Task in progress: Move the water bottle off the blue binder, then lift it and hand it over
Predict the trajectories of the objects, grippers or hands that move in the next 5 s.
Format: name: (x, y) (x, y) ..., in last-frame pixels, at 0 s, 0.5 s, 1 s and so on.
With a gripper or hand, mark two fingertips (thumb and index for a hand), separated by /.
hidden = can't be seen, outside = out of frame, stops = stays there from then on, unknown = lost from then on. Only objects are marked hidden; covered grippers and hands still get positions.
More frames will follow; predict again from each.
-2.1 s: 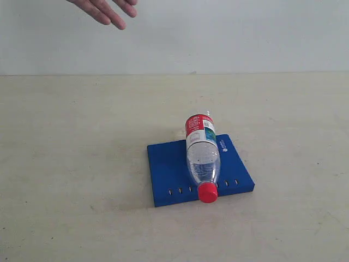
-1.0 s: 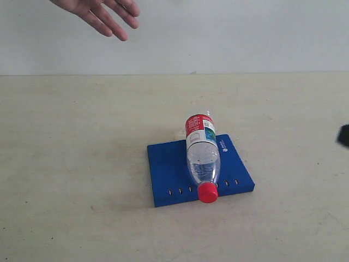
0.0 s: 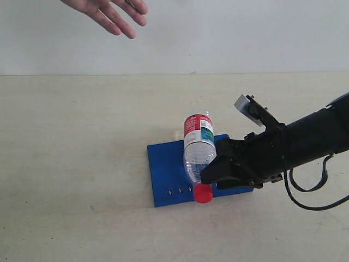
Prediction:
clear water bottle with red label and cap: (200, 152) (200, 151) (199, 150) (188, 151) (167, 145) (234, 108) hidden hidden (348, 134) (346, 133) (343, 126)
blue ring binder: (197, 169) (197, 168) (195, 168) (195, 168) (209, 164) (264, 151) stops
human hand: (127, 0)/(146, 12) (134, 0)/(153, 3) (139, 0)/(159, 13) (140, 0)/(160, 0) (145, 0)/(166, 0) (148, 0)/(168, 0) (150, 0)/(171, 0) stops
robot's right gripper: (202, 178)/(217, 184) (197, 186)/(220, 196) (186, 178)/(205, 195) (186, 182)/(198, 193) (194, 139)/(204, 144) (259, 76)/(276, 75) outside outside outside outside outside

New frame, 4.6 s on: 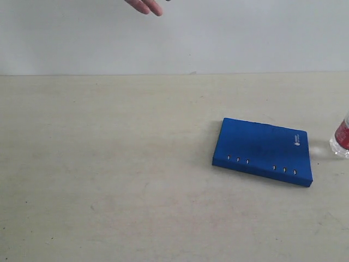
clear water bottle with red label and cap: (345, 133) (343, 124) (342, 122) (342, 126) stops
blue ring binder: (264, 151) (264, 151) (264, 151) (264, 151) (264, 151) (264, 151) (264, 151) (235, 182) (225, 194) (219, 201) (187, 217)
human hand: (150, 0)/(171, 0) (153, 0)/(174, 0) (155, 0)/(176, 0) outside outside outside (113, 0)/(134, 0) (117, 0)/(136, 0) (115, 0)/(134, 2) stops
robot's left gripper: outside outside outside outside outside outside (8, 240)/(11, 239) (32, 225)/(34, 224) (36, 223)/(39, 223) (30, 217)/(32, 216) (58, 232)/(61, 232)
robot's right gripper: outside outside (346, 2)/outside (204, 109)/(222, 97) (213, 158)/(229, 148) (236, 118)/(254, 112) (246, 122)/(263, 116) (242, 144)/(258, 143) (228, 138)/(241, 140) (233, 161)/(248, 165) (208, 187)/(224, 189)

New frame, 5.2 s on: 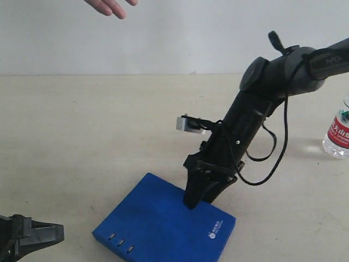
blue ring binder: (167, 227) (126, 246) (123, 226) (136, 201) (147, 204) (138, 210) (127, 212) (124, 212) (127, 214) (130, 213) (134, 211)
human hand: (117, 0)/(135, 3) (115, 0)/(131, 8) (116, 0)/(133, 7) (114, 0)/(131, 5) (109, 0)/(125, 3) (108, 0)/(125, 3) (105, 0)/(122, 7) (100, 0)/(117, 8) (102, 0)/(118, 10) (104, 0)/(120, 7) (106, 0)/(122, 3)
robot's left gripper: (61, 233)/(64, 232) (57, 237)/(60, 236) (60, 236)/(63, 234) (50, 223)/(72, 211) (64, 211)/(83, 196) (83, 208)/(97, 192) (78, 198)/(94, 183) (72, 192)/(88, 177) (51, 205)/(72, 190) (77, 219)/(92, 202) (80, 205)/(94, 188)
robot's right gripper: (187, 205)/(202, 202) (150, 230)/(166, 223) (137, 218)/(144, 217) (166, 167)/(167, 167) (167, 176)/(179, 176) (156, 184)/(169, 188) (154, 180)/(154, 180) (147, 176)/(156, 180) (167, 192)/(179, 194) (151, 181)/(162, 186) (167, 194)/(180, 197)

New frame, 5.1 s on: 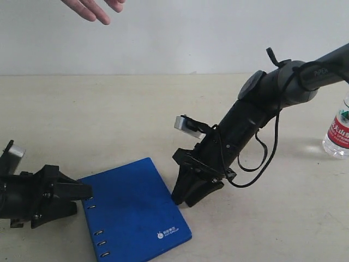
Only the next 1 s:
blue ring binder: (134, 211) (145, 205) (155, 199)
human hand: (106, 0)/(123, 3) (109, 0)/(126, 5) (112, 0)/(129, 8)
robot's left gripper: (77, 208)/(93, 192) (117, 186)/(135, 177) (133, 176)/(147, 169)
robot's right gripper: (174, 202)/(187, 204) (171, 201)/(183, 204) (182, 211)/(193, 213)

